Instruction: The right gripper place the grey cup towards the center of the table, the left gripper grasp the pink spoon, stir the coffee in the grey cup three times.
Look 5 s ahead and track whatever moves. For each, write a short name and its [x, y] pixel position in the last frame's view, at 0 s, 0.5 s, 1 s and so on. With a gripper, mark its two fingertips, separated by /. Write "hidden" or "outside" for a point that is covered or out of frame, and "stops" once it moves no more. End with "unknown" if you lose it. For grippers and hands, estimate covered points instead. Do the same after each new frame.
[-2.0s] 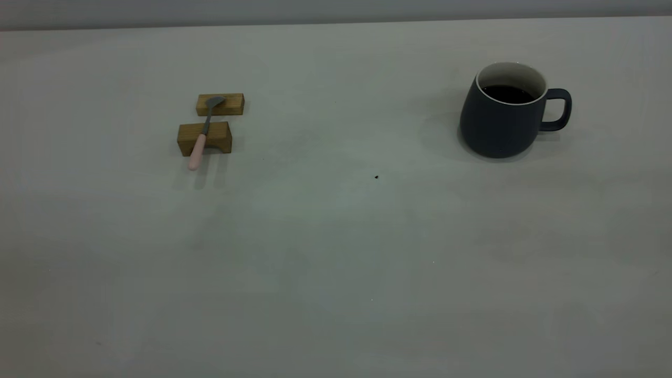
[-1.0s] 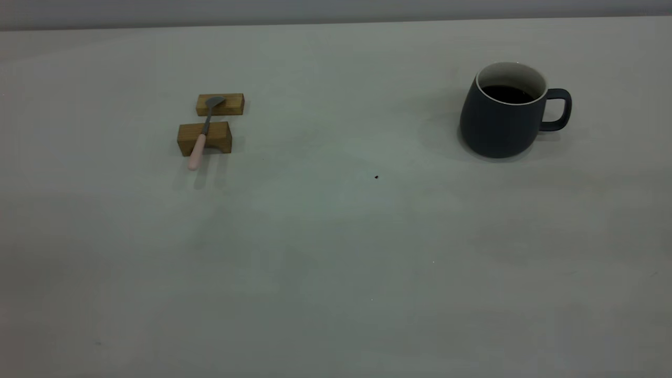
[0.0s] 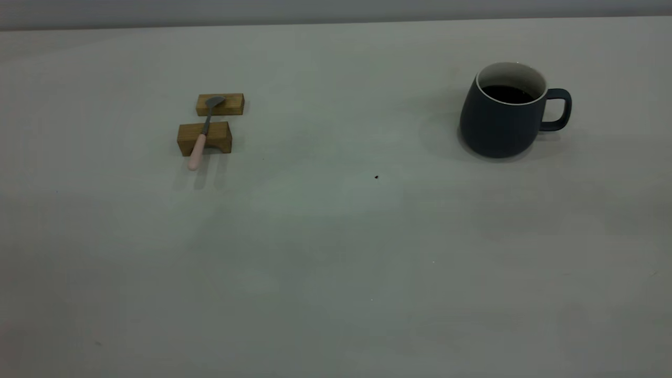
dark grey coffee cup: [509, 111] [509, 111] [509, 111] [509, 111] [483, 112] [396, 119] [342, 125] [330, 126] stops
robot's right gripper: outside outside [606, 60]/[633, 28] [574, 109]/[580, 77] [526, 133]/[526, 100] [435, 142]/[434, 107] [363, 132]/[365, 96] [331, 34]/[363, 24] outside outside outside

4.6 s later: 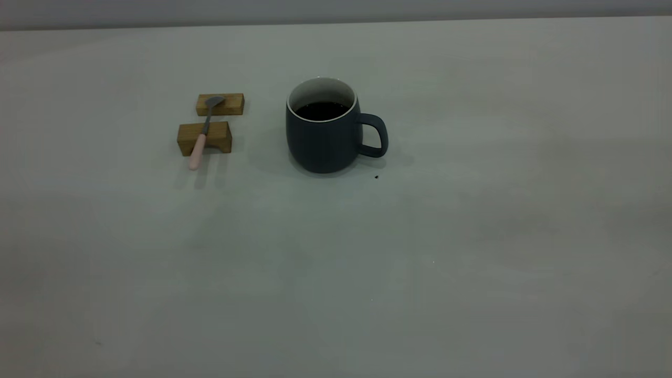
pink-handled spoon: [205, 133] [205, 133] [205, 133] [205, 133] [205, 133] [205, 133] [205, 133] [205, 133] [204, 134] [208, 107] [234, 56]
robot's left gripper: outside outside outside outside outside outside/[10, 53] [120, 120]/[168, 115] [164, 148]/[208, 144] [179, 169]/[212, 167] [194, 154]/[205, 153] [235, 37]/[246, 32]

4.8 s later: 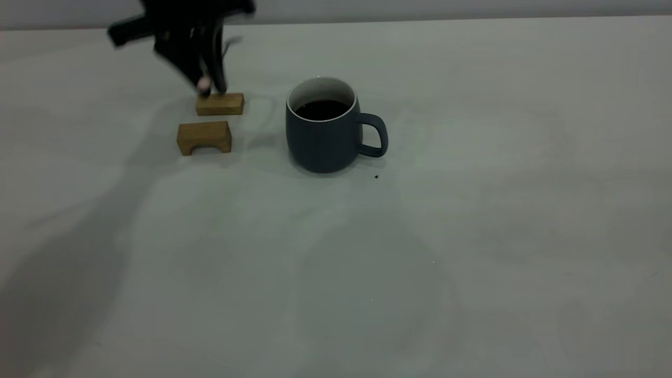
pink-handled spoon: [218, 62] [257, 47] [296, 32] [334, 16] [355, 51] [348, 76] [351, 60] [334, 81] [360, 63] [323, 74] [359, 69]
robot's left gripper: [208, 98]/[220, 96] outside outside outside [398, 16]/[397, 13] [382, 51]/[382, 48] [379, 33]/[378, 29] [368, 58]/[368, 54] [396, 34]/[396, 30] [361, 52]/[361, 48] [392, 40]/[392, 36]

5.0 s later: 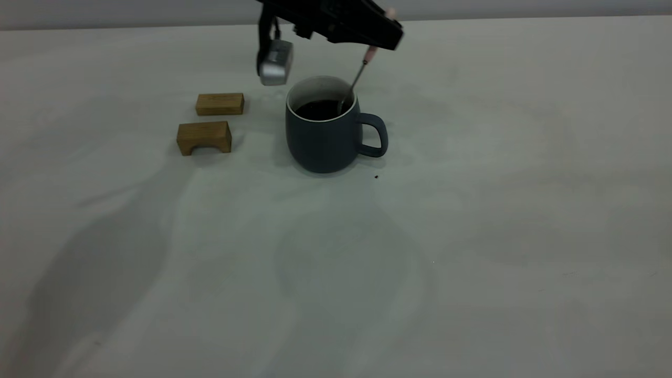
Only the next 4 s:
pink-handled spoon: [362, 68] [353, 83] [343, 97] stops
robot's left gripper: [397, 42]/[397, 38] [361, 84]/[362, 79] [346, 88]/[349, 79] [271, 53]/[300, 26] outside outside outside outside outside

